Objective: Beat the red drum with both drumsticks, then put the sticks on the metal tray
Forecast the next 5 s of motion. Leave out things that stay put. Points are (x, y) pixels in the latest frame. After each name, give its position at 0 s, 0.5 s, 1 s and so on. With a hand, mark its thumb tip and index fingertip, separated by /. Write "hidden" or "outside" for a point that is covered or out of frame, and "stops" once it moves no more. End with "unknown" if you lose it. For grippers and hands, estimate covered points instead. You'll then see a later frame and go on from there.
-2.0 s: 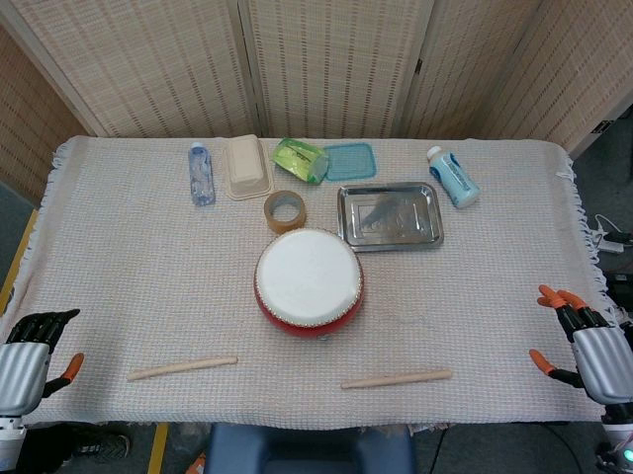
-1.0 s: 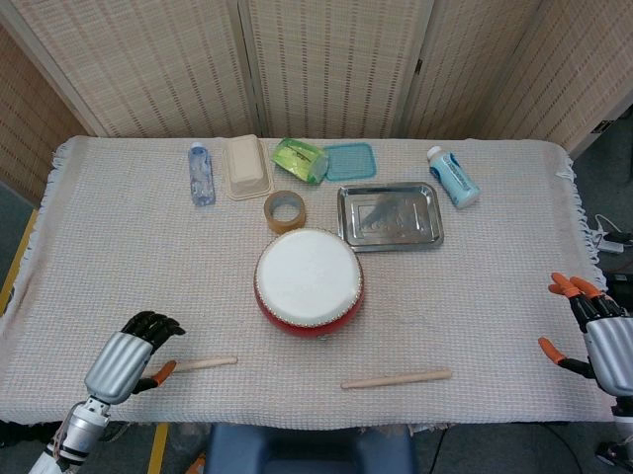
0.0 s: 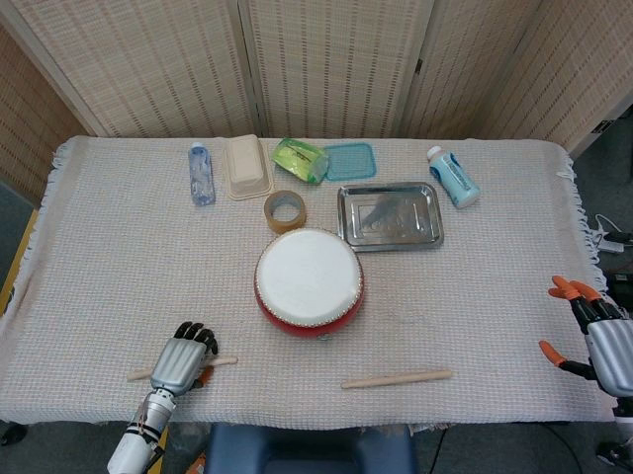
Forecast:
wooden drumstick: (183, 368) (184, 362) (186, 345) (184, 328) (178, 311) (162, 307) (163, 302) (153, 306) (144, 312) (140, 319) (135, 326)
left robot hand: (212, 367)/(216, 353) (210, 361)/(212, 351) (203, 341)/(206, 334) (185, 313)/(191, 316) (167, 290)/(179, 298) (160, 284)/(161, 265) (160, 281)/(155, 262) (155, 286)/(148, 272) (154, 298)/(148, 288) (162, 311)/(146, 301) (169, 322)/(147, 313)

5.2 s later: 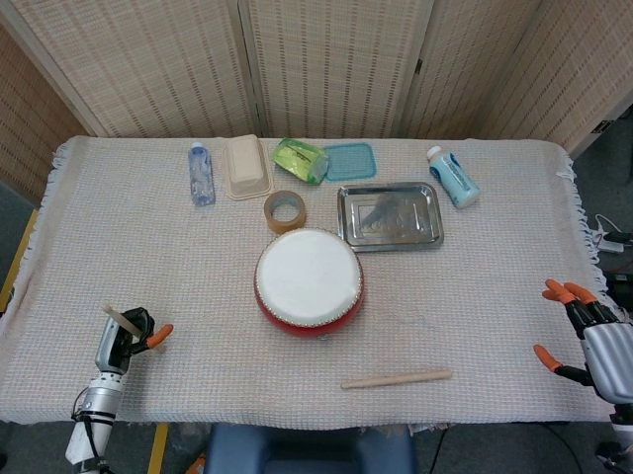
wooden drumstick: (133, 329) (133, 334) (140, 340) (148, 336) (151, 331) (145, 330) (145, 331) (145, 331) (144, 333) (141, 334) (139, 336)
wooden drumstick: (397, 379) (397, 379) (397, 379) (397, 379) (397, 379) (397, 379) (397, 379) (394, 376) (393, 373) (391, 371) (399, 353)
left robot hand: (171, 326)/(148, 318) (180, 334)/(154, 326) (187, 340)/(161, 333) (188, 339)/(162, 332) (180, 336)/(156, 329) (162, 334)/(147, 324) (156, 336)/(141, 324) (155, 336)/(140, 325) (155, 336)/(138, 327) stops
right robot hand: (535, 347)/(547, 280) (535, 346)/(548, 280) (536, 346)/(549, 280) (529, 350)/(539, 285) (510, 359)/(512, 295) (441, 379)/(432, 351) (398, 389)/(389, 369) (383, 387)/(375, 374) (378, 383)/(371, 374) (378, 382)/(370, 373) (382, 365)/(376, 355)

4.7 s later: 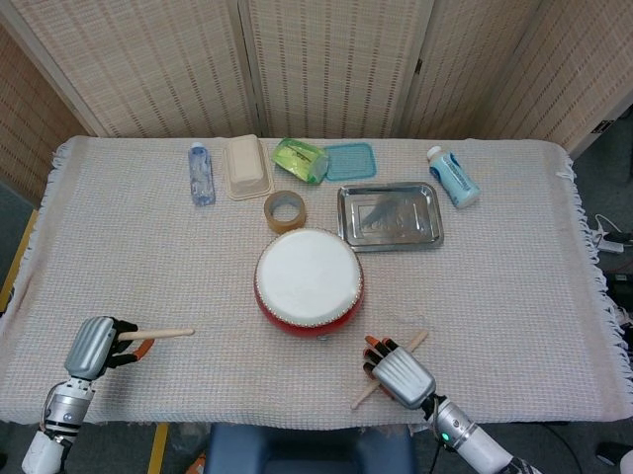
wooden drumstick: (139, 335) (139, 337) (141, 338) (142, 339) (142, 341) (143, 341) (145, 341) (158, 337) (191, 322) (210, 285) (235, 281)
wooden drumstick: (390, 370) (405, 342) (422, 303) (427, 283) (429, 287) (428, 292) (419, 297) (416, 305) (420, 281) (393, 236) (371, 234)
left robot hand: (152, 339)/(136, 330) (153, 340)/(136, 331) (154, 342)/(136, 332) (154, 343)/(137, 333) (154, 345)/(137, 335) (155, 345)/(138, 335) (156, 345)/(140, 335) (163, 340)/(151, 328) (187, 324)/(180, 310) (205, 287)/(197, 278) (222, 282)/(219, 274)
right robot hand: (379, 382)/(370, 373) (385, 354)/(381, 343) (424, 300)/(411, 292) (423, 286)/(409, 280) (416, 302)/(405, 293) (408, 303)/(400, 304) (401, 307)/(395, 312) (402, 311)/(397, 316) (417, 286)/(411, 290) (389, 243)/(388, 238) (368, 241)/(366, 236)

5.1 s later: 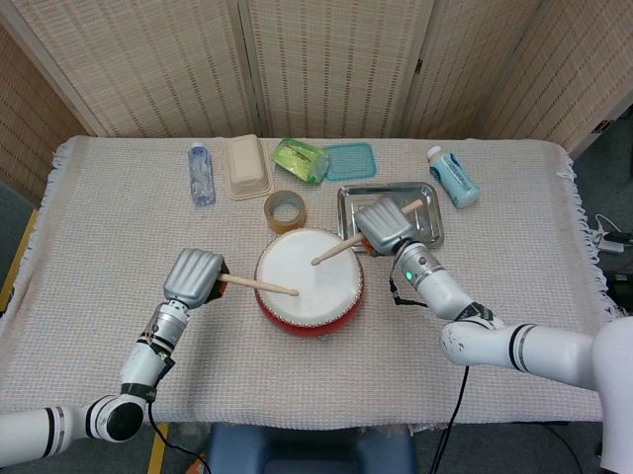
wooden drumstick: (240, 280) (235, 274) (247, 283) (242, 279) (236, 271) (243, 280) (250, 284) (248, 276) (246, 273) (246, 280) (236, 267)
wooden drumstick: (367, 233) (376, 247) (367, 230) (368, 245) (375, 245) (372, 241) (370, 236) (374, 247) (375, 244) (375, 237) (376, 247)
left robot hand: (226, 281)/(224, 274) (222, 275)/(220, 267) (231, 282)/(229, 276) (228, 279)/(226, 272) (223, 272)/(222, 264) (227, 280)/(226, 272) (235, 284)/(233, 276) (233, 277)/(231, 269) (232, 275)/(230, 266) (233, 281)/(231, 273) (222, 270)/(220, 261)
right robot hand: (364, 241)/(362, 235) (374, 254)/(370, 248) (361, 238)/(360, 232) (365, 253)/(362, 247) (372, 252)/(369, 246) (369, 249)/(367, 243) (367, 244)/(365, 238) (371, 253)/(368, 247) (372, 251)/(370, 245) (371, 244)/(370, 238) (373, 253)/(371, 247)

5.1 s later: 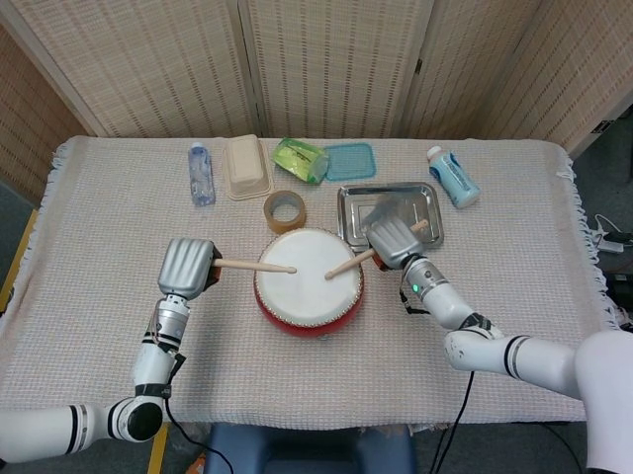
wooden drumstick: (233, 264) (208, 268) (195, 269) (186, 265) (186, 265) (190, 267) (209, 274) (234, 280) (252, 282) (264, 282) (270, 283)
wooden drumstick: (377, 250) (415, 222) (412, 217) (398, 225) (395, 228) (395, 232) stops
left robot hand: (220, 267)/(218, 258) (197, 270)/(195, 262) (186, 272)/(184, 263) (178, 269)/(176, 261) (177, 269)/(175, 261) (181, 271)/(180, 261) (197, 277)/(196, 266) (218, 281)/(217, 271) (231, 282)/(230, 273) (239, 281)/(238, 272) (245, 281)/(244, 272)
right robot hand: (374, 256)/(371, 250) (411, 228)/(410, 221) (408, 225)/(407, 215) (397, 234)/(396, 213) (399, 237)/(396, 208) (395, 233)/(388, 201) (386, 238)/(380, 216) (358, 264)/(350, 242) (314, 290)/(301, 262) (280, 300)/(267, 272) (267, 297)/(258, 273)

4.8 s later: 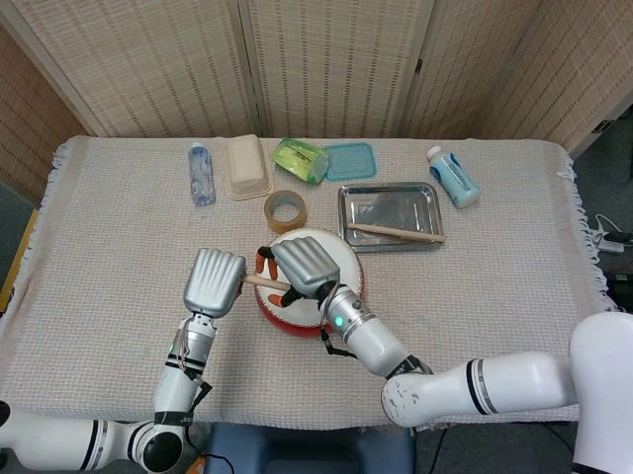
wooden drumstick: (269, 282) (272, 284) (274, 285) (276, 289) (277, 287) (279, 284) (281, 283) (285, 279) (303, 274) (350, 252) (386, 226)
left robot hand: (243, 280)/(242, 272) (246, 282)/(245, 274) (247, 282)/(247, 274) (250, 285)/(250, 276) (250, 285)/(251, 275) (252, 284)/(255, 266) (252, 284)/(257, 261) (245, 280)/(249, 258) (233, 272)/(234, 253) (205, 274)/(204, 235) (175, 286)/(169, 223)
right robot hand: (269, 297)/(258, 272) (265, 296)/(258, 275) (268, 295)/(266, 277) (266, 295)/(268, 281) (266, 291)/(270, 280) (270, 288)/(276, 279) (276, 287)/(280, 278) (288, 285)/(292, 275) (311, 280)/(316, 271) (358, 258)/(362, 249) (392, 232)/(395, 223)

